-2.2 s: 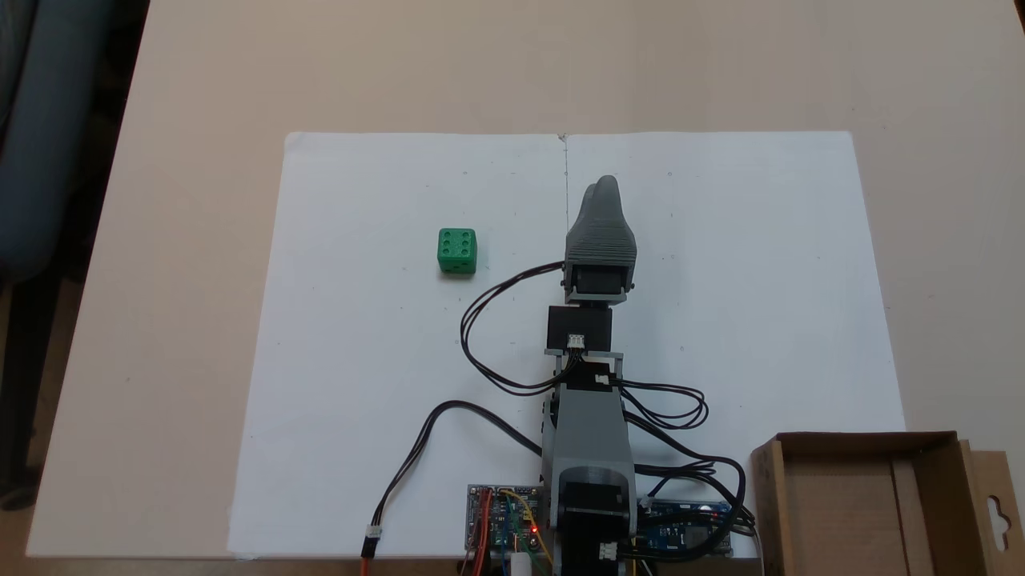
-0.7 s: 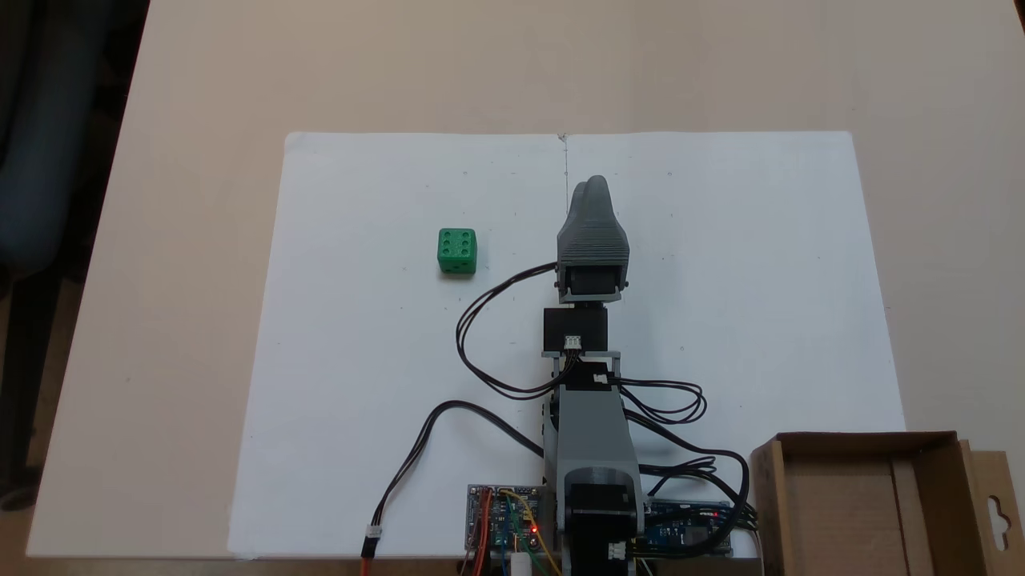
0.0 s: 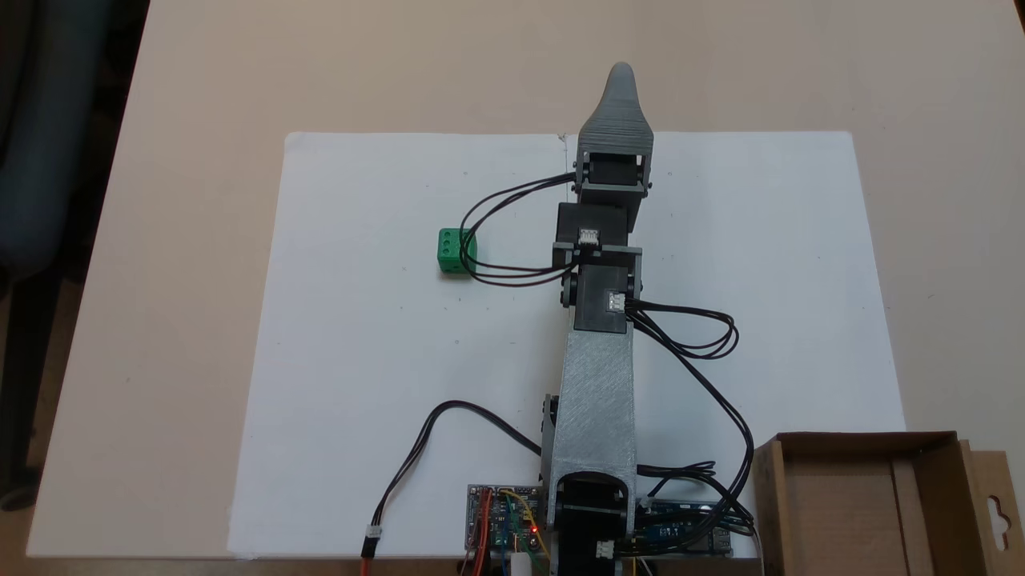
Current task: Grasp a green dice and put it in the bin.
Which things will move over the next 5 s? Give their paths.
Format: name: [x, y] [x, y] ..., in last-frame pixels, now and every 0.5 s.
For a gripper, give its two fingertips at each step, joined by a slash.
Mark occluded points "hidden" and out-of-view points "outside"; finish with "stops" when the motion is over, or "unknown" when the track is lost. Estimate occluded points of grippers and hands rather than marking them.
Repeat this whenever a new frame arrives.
grey robot gripper: [621, 64]/[613, 86] [613, 115]/[606, 143] [588, 250]/[586, 278] [555, 259]/[560, 290] [521, 234]/[532, 271] [497, 223]/[513, 264] [476, 216]/[496, 260] [454, 209]/[479, 255] [449, 209]/[475, 257] [447, 211]/[474, 261] [445, 216]/[473, 267]

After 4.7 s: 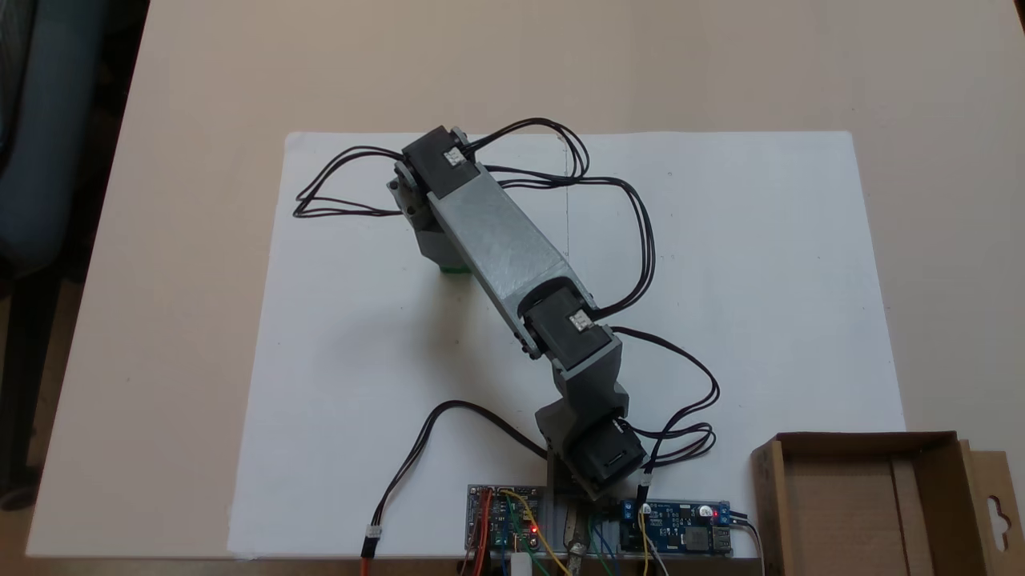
grey robot gripper: [447, 211]/[474, 262] [444, 219]/[472, 270] [442, 219]/[469, 270] [440, 223]/[467, 273] [439, 227]/[464, 275] [447, 236]/[466, 273] [452, 239]/[468, 271] [457, 237]/[474, 269] [496, 207]/[508, 242] [583, 185]/[584, 222] [746, 261]/[718, 283]

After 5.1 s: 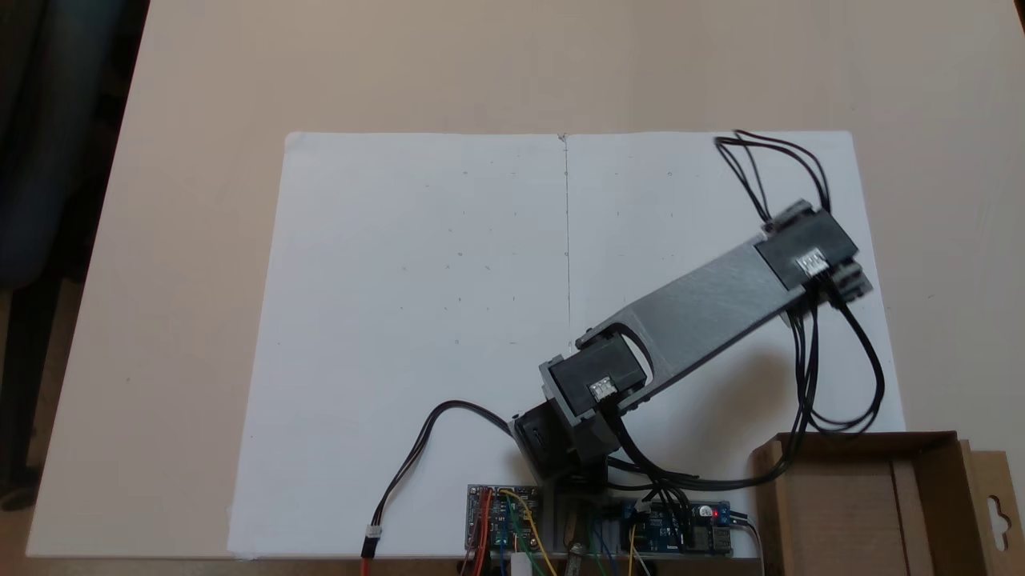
grey robot gripper: [782, 282]/[748, 299] [929, 443]/[889, 440] [905, 490]/[866, 482] [930, 486]/[866, 475] [966, 301]/[891, 326] [835, 209]/[786, 239] [705, 117]/[681, 152] [599, 54]/[596, 90] [591, 110]/[589, 134] [591, 137]/[588, 154] [592, 165]/[587, 175]

